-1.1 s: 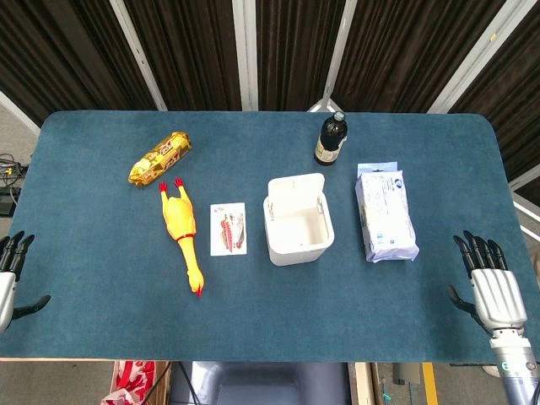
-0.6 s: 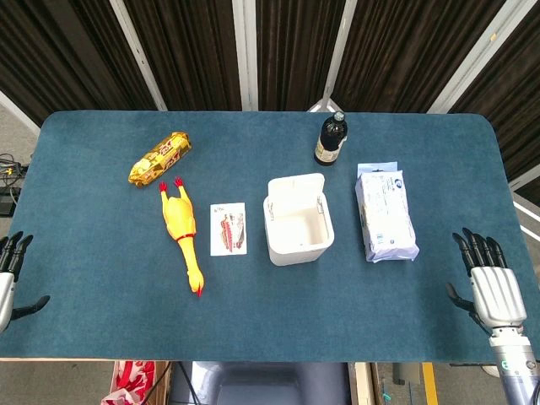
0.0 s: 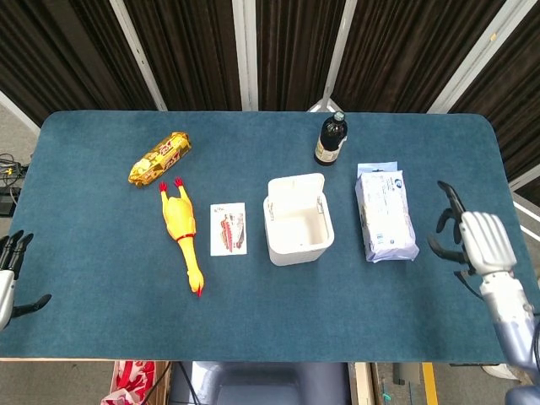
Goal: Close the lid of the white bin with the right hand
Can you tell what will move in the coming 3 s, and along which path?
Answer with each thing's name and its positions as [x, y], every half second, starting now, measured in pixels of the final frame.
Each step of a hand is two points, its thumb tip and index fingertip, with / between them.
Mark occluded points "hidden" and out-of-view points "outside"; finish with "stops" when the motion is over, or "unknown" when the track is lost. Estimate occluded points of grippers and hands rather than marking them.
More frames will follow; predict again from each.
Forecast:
right robot hand: [429, 240]/[439, 182] [397, 204]/[386, 146] [352, 201]/[337, 154] [332, 217]/[312, 174] [327, 235]/[306, 194] [327, 261]/[305, 223] [325, 272]/[303, 234]

